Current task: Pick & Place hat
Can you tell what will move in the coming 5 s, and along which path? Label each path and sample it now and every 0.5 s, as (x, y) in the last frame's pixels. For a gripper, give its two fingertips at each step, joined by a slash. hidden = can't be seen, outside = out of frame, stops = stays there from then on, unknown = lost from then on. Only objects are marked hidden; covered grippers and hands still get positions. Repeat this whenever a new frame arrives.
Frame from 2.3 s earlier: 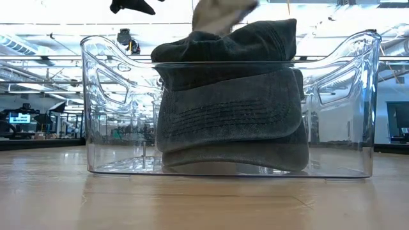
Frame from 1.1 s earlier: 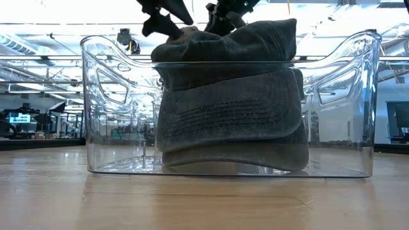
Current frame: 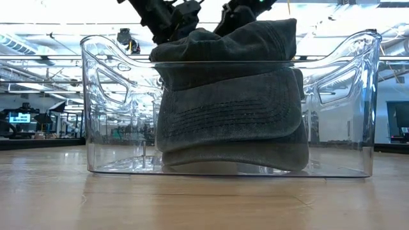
tan baseball cap: hidden (214, 46) (214, 47) (217, 44) (221, 39) (222, 38) (224, 38) (225, 36) hidden (225, 45) (227, 39)
robot's left gripper: (191, 72)/(200, 63) (198, 74)/(208, 66) (193, 77)/(203, 70) (190, 79)/(201, 73) (193, 78)/(205, 71) (198, 69)/(209, 59) (201, 82)/(215, 76) (199, 84)/(213, 78) (194, 88)/(208, 82) (203, 97)/(218, 91) (205, 100)/(221, 94)
robot's right gripper: (209, 44)/(209, 44) (211, 24)/(211, 24) (215, 35)/(215, 35) (218, 26)/(218, 26) (219, 19)/(219, 19) (218, 22)/(218, 23) (216, 17)/(216, 17) (225, 35)/(225, 35) (240, 69)/(240, 69) (225, 26)/(225, 26) (233, 35)/(233, 35)

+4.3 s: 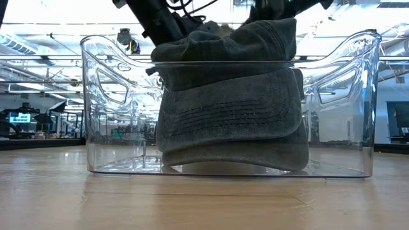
tan baseball cap: (224, 48) (226, 42) (229, 36) (227, 41) (222, 54) hidden hidden hidden hidden hidden hidden
robot's left gripper: (195, 90)/(209, 84) (205, 106)/(221, 100) (205, 99)/(221, 93) (205, 99)/(221, 94) (209, 87)/(224, 77) (194, 52)/(206, 43) (191, 55)/(202, 47) (182, 36)/(192, 29) (147, 33)/(153, 28) (129, 45)/(132, 36) (129, 45)/(131, 33)
robot's right gripper: (229, 44)/(229, 44) (232, 34)/(232, 34) (231, 20)/(231, 21) (240, 40)/(240, 40) (240, 56)/(240, 57) (234, 74)/(234, 74) (238, 59)/(240, 64) (250, 30)/(255, 40) outside (321, 12)/(321, 13) outside

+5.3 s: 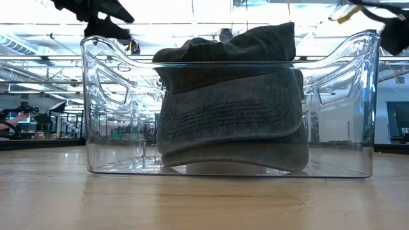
dark grey baseball cap: hidden hidden hidden hidden (398, 103) (350, 63) (302, 23) (272, 14) (255, 26) (239, 38) (232, 49)
robot's left gripper: (133, 37)/(135, 23) (139, 21)/(141, 1) (143, 31)/(147, 9) (143, 29)/(145, 7) (142, 25)/(142, 2) stops
robot's right gripper: outside outside outside outside outside outside outside outside outside outside (243, 6)/(243, 6)

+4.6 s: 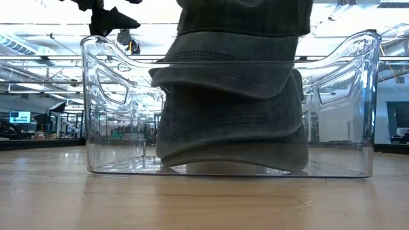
dark grey baseball cap: (235, 41) (231, 51) (226, 61) (222, 72) stops
robot's left gripper: (142, 25)/(143, 3) (142, 26)/(142, 4) (141, 27)/(141, 5) (139, 30)/(139, 9) (139, 27)/(135, 7) (120, 22)/(117, 7) (87, 13)/(87, 13) (72, 23)/(72, 23) (86, 38)/(86, 38) (99, 57)/(99, 56) (102, 59)/(101, 58)
robot's right gripper: (237, 2)/(237, 2) (245, 18)/(245, 18) (223, 40)/(223, 40) (205, 36)/(205, 36) (217, 11)/(217, 29) (250, 2)/(252, 16) (295, 45)/(295, 45) (283, 47)/(283, 48) (266, 16)/(266, 16) (265, 15)/(265, 15) (270, 13)/(270, 13)

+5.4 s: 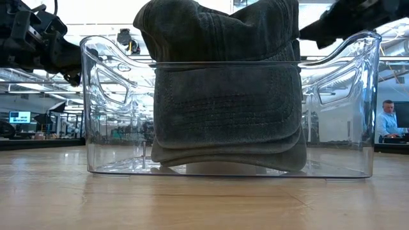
robot's left gripper: (103, 60)/(100, 57) (103, 60)/(100, 57) (103, 61)/(100, 58) (103, 75)/(100, 71) (100, 67)/(97, 63) (93, 75)/(89, 71) (90, 85)/(86, 82) (91, 82)/(87, 79) stops
robot's right gripper: (294, 39)/(294, 39) (305, 22)/(305, 22) (307, 20)/(307, 20) (308, 32)/(308, 32) (312, 49)/(312, 49) (312, 49)/(312, 49) (312, 53)/(312, 53) (325, 81)/(325, 81) (336, 54)/(336, 54) (344, 56)/(344, 56) (336, 60)/(336, 60)

